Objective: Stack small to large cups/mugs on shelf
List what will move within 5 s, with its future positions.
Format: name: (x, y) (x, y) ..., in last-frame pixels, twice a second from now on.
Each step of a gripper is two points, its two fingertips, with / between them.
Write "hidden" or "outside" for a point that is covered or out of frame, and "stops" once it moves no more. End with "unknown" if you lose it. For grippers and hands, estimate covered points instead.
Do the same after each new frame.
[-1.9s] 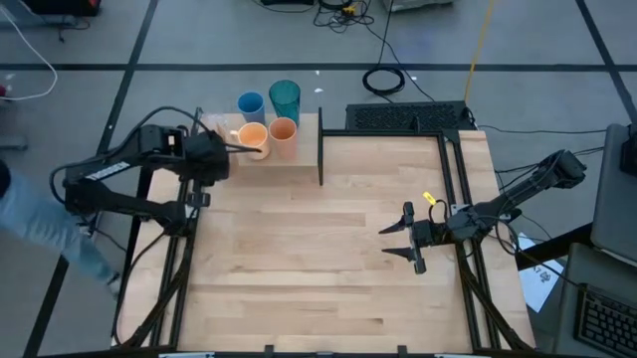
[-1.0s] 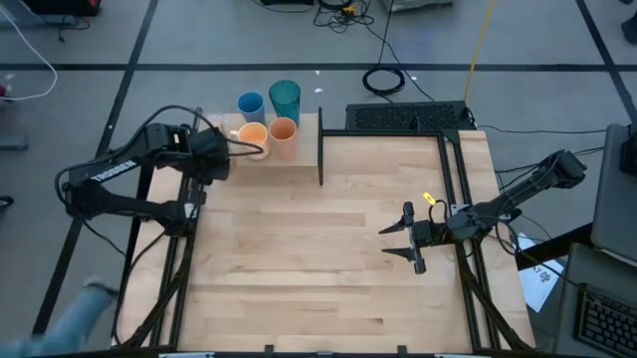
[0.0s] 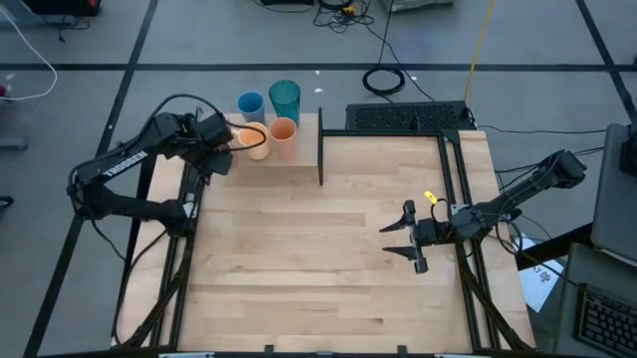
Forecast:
wooden cup with handle: (222, 153) (223, 150) (224, 147) (225, 143) stops
robot's left gripper: (215, 169)/(214, 170) (213, 164)/(213, 166) (214, 164)/(214, 165) (213, 161)/(212, 163) (212, 157)/(210, 159) (214, 154)/(213, 156) (215, 153)/(213, 156) (214, 150)/(212, 154) (213, 144)/(209, 155) (212, 145)/(209, 157) (222, 152)/(222, 157)
robot's right gripper: (382, 248)/(379, 232) (382, 248)/(379, 232) (382, 248)/(379, 232) (382, 248)/(379, 232) (382, 248)/(379, 232) (382, 248)/(379, 232) (382, 248)/(379, 232) (382, 248)/(379, 232) (382, 248)/(379, 232) (382, 247)/(380, 231) (379, 234)/(378, 218)

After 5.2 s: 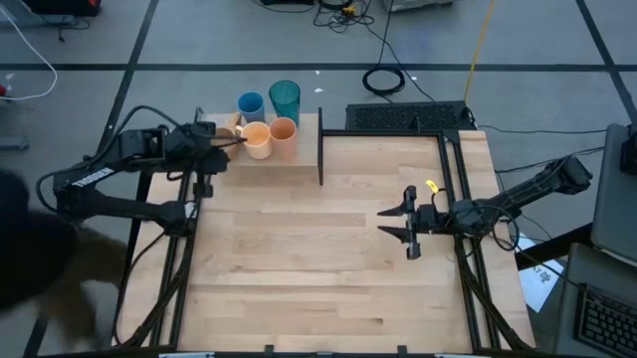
robot's left gripper: (229, 159)/(229, 159) (247, 171)/(247, 171) (264, 187)/(264, 187) (277, 201)/(277, 201) (277, 211)/(277, 211) (277, 217)/(277, 217) (274, 227)/(274, 227) (270, 228)/(270, 228) stops
robot's right gripper: (378, 226)/(377, 215) (375, 211)/(375, 211) (374, 211)/(374, 211) (373, 212)/(373, 212) (373, 218)/(373, 218) (374, 221)/(374, 221) (378, 228)/(378, 228) stops

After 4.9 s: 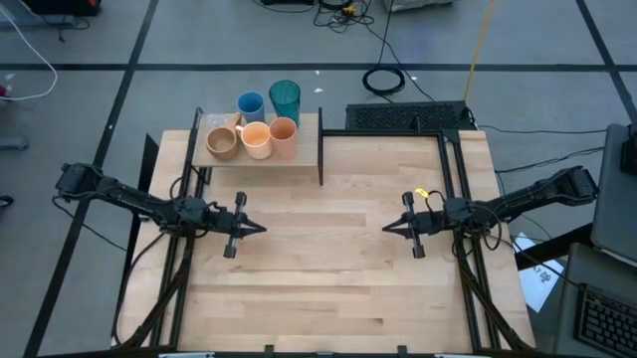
robot's left gripper: (267, 231)/(267, 231) (263, 231)/(263, 231) (256, 228)/(256, 228) (255, 227)/(255, 227) (255, 226)/(255, 226) (255, 225)/(255, 225) (256, 225)/(256, 225) (252, 223)/(252, 223) (247, 217)/(247, 217) (249, 214)/(249, 214) (250, 212)/(250, 212)
robot's right gripper: (382, 230)/(382, 230) (385, 229)/(385, 229) (392, 231)/(392, 231) (395, 224)/(395, 224) (399, 219)/(399, 219) (401, 219)/(401, 219) (399, 211)/(399, 211) stops

